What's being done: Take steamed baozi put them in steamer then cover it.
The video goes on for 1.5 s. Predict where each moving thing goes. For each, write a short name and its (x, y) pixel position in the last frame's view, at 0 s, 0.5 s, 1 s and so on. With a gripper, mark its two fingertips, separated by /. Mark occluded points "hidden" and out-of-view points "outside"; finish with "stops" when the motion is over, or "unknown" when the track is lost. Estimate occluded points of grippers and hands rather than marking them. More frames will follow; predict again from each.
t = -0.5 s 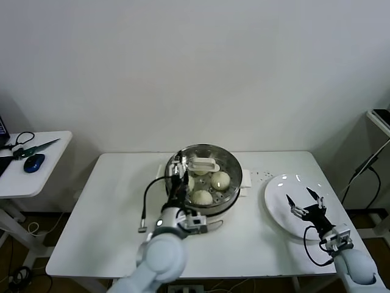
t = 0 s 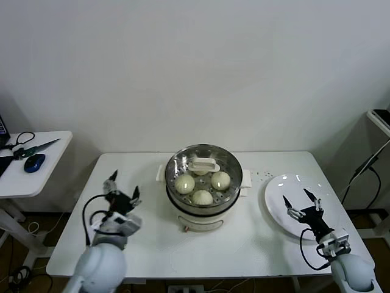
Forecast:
robot's left gripper: (123, 167)/(143, 182) (95, 193)/(121, 198) (82, 206)/(110, 205) (78, 208)/(107, 206)

